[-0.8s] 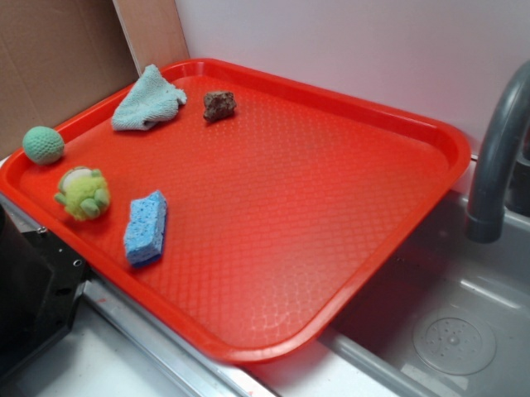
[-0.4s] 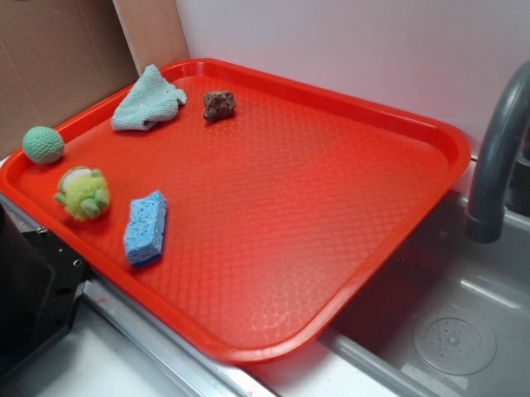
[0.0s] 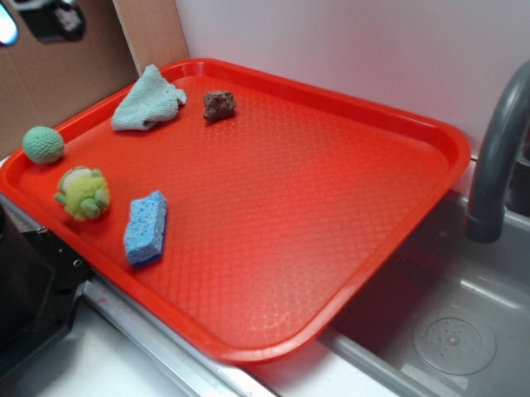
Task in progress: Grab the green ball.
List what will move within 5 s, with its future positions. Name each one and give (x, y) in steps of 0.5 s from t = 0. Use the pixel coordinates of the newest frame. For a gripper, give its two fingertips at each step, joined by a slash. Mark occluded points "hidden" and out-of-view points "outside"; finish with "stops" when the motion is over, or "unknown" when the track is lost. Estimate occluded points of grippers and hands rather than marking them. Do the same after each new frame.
green dimpled ball: (43, 146) (43, 146) (43, 146) (43, 146) (43, 146) (43, 146) (43, 146) (43, 146) (43, 146) (42, 146) (53, 134)
robot's right gripper: (3, 34)/(59, 30) (13, 74)/(75, 56) (12, 85)/(75, 65) (13, 119)/(67, 92) (4, 141)/(60, 117) outside/(35, 164) (10, 132)/(71, 113) (31, 105)/(89, 88) outside/(53, 111) (12, 152)/(71, 135) (39, 149)/(80, 139)

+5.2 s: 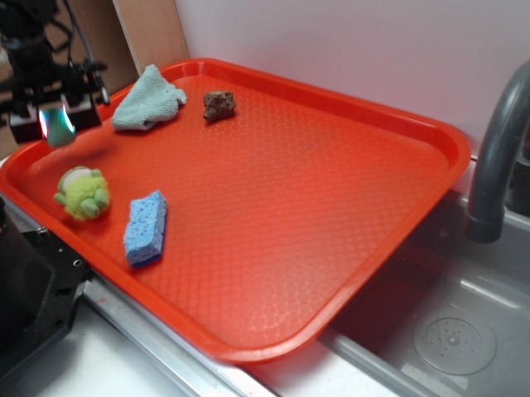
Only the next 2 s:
green dimpled ball: (58, 127) (101, 74) (161, 58) (170, 35) (144, 7)
robot's right gripper: (43, 134)/(79, 125) (100, 75)/(129, 66) (177, 49)/(199, 47) (179, 47)/(204, 51) (142, 3)/(168, 11)

